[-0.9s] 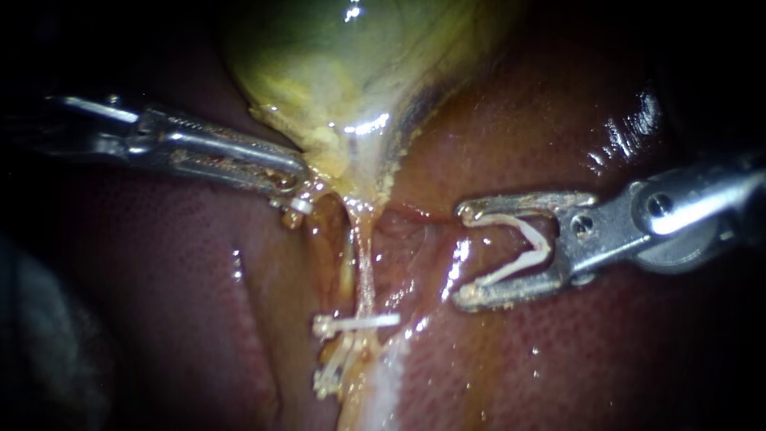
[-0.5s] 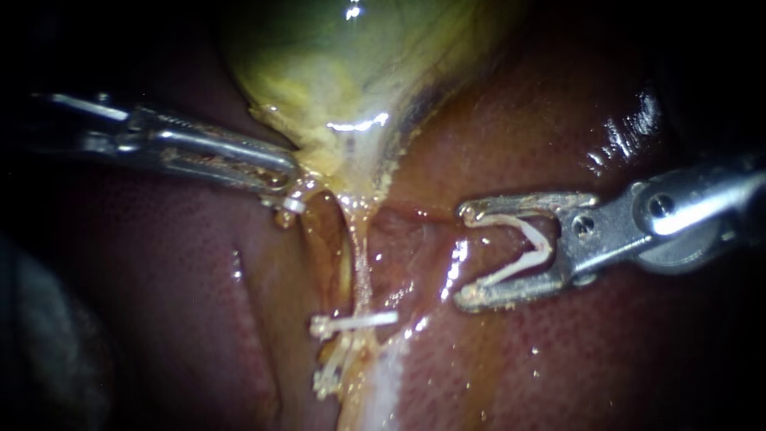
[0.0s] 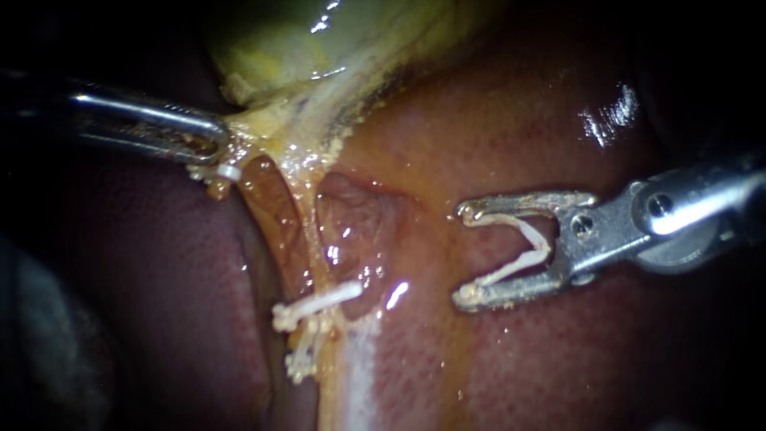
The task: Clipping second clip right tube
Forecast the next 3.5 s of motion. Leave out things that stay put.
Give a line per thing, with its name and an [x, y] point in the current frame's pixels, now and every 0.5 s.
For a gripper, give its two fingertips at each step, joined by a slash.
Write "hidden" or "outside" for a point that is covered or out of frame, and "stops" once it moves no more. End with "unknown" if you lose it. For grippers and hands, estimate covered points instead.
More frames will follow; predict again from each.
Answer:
white surgical clip: [509, 253] [452, 249] [397, 269] [342, 289] [314, 304] [306, 316] [297, 323] [288, 309]
left gripper: [227, 132]/[218, 156] [230, 134]/[220, 158] [234, 136]/[225, 160] [238, 138]/[229, 161] stops
right gripper: [458, 211]/[455, 300] [407, 207]/[394, 296] [354, 235]/[340, 316] [300, 263]/[286, 336] [271, 285]/[259, 349] [257, 303]/[250, 358] [244, 315]/[241, 359] [233, 304]/[233, 326]

